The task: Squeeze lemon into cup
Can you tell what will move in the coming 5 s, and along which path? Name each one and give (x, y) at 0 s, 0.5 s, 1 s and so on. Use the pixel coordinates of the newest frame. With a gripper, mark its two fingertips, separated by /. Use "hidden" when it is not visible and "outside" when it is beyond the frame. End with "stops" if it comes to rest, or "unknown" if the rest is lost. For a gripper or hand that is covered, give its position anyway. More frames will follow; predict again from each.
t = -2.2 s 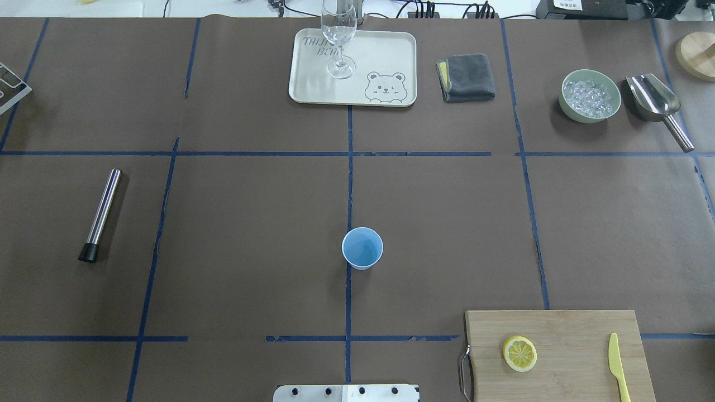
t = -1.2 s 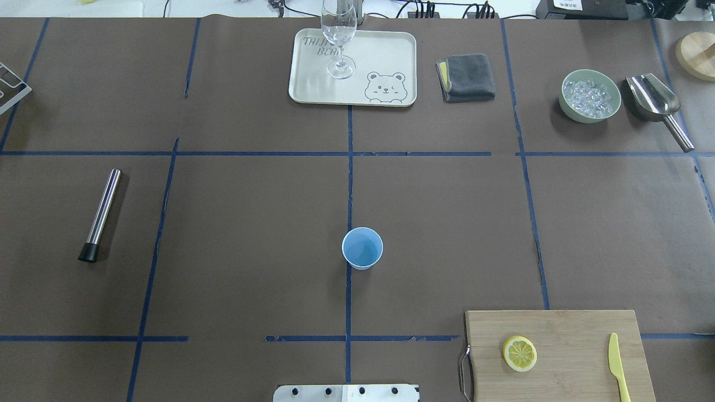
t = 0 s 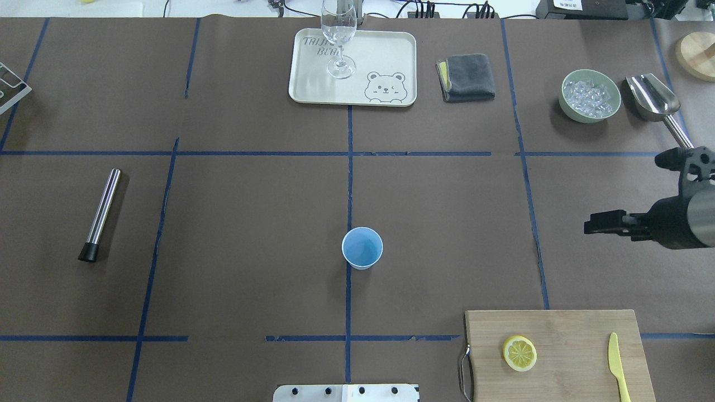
robot's right gripper: (585, 230)/(629, 236) (517, 300)/(563, 303) (492, 332)/(538, 335) (495, 343)/(541, 345) (500, 348)/(546, 349) (499, 351)/(545, 353) (499, 352)/(543, 354) (501, 353)/(540, 354) (505, 352)/(535, 353) (505, 352)/(536, 354) (516, 355)/(538, 356)

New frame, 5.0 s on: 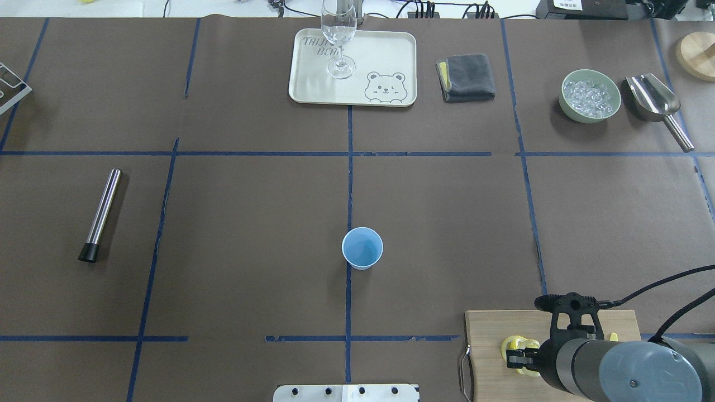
lemon slice: (524, 356) (527, 358) (519, 335) (441, 284) (377, 253) (361, 244) (359, 246) (360, 249) stops
robot's right gripper: (516, 354)/(537, 355) (516, 355)/(539, 356) (511, 331)/(536, 335) (432, 275)/(457, 282) (366, 243)/(390, 250) (353, 235)/(376, 241) (348, 236)/(370, 241) (350, 241)/(376, 247) (343, 236)/(383, 246) (369, 203)/(416, 216) (461, 143)/(513, 150)

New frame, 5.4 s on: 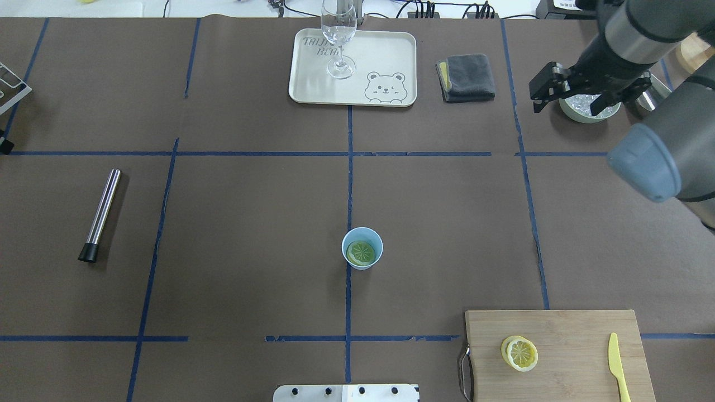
steel muddler with black tip: (101, 216) (101, 216) (101, 216) (100, 215) (98, 213) (97, 210) (128, 174) (160, 139) (202, 135) (252, 155) (303, 175)
robot's left gripper: outside/(9, 149) (37, 165)/(84, 169) (81, 194)/(123, 200) (84, 198)/(123, 203) (92, 200)/(119, 204) (98, 197)/(109, 200) (96, 160)/(108, 163) (131, 107)/(145, 112) (229, 113)/(243, 115) (297, 136)/(312, 137) (305, 162)/(321, 163)
robot's right gripper: (543, 104)/(596, 106) (586, 79)/(633, 81) (612, 61)/(652, 67) (615, 56)/(655, 63) (624, 47)/(664, 55) (626, 46)/(666, 54) (638, 53)/(679, 62) (669, 65)/(713, 76) (692, 85)/outside (705, 103)/outside (708, 108)/outside

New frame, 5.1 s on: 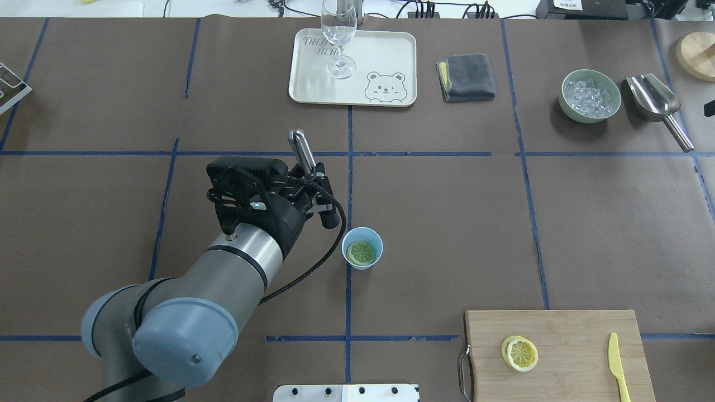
steel muddler with black tip: (313, 179) (329, 190) (346, 201) (359, 210) (359, 214) (359, 218) (362, 202) (337, 166) (239, 146) (158, 169) (121, 206)
robot's left gripper: (306, 165)/(322, 166) (336, 178)/(353, 181) (346, 188)/(362, 191) (351, 194)/(367, 197) (349, 199)/(364, 202) (350, 204)/(364, 207) (358, 197)/(373, 201) (340, 150)/(356, 155) (233, 115)/(246, 121) (141, 164)/(153, 168) (106, 199)/(118, 202)
robot's right gripper: (708, 108)/outside (710, 114)/outside (714, 121)/outside (714, 120)/outside (714, 120)/outside (714, 120)/outside (714, 120)/outside outside outside outside outside

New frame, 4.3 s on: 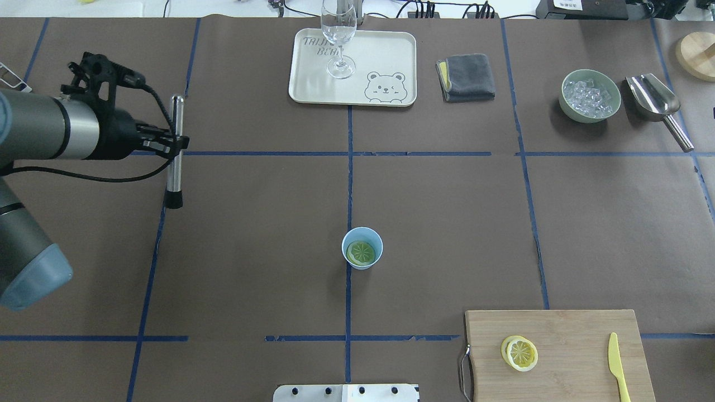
steel muddler with black tip: (175, 152) (138, 189) (100, 226) (96, 233) (100, 232) stops
robot's left gripper: (175, 137)/(187, 142) (119, 185)/(131, 188) (92, 215)/(105, 217) (94, 222)/(107, 222) (97, 217)/(110, 218) (76, 202)/(114, 204) (20, 147)/(63, 154) outside outside outside outside

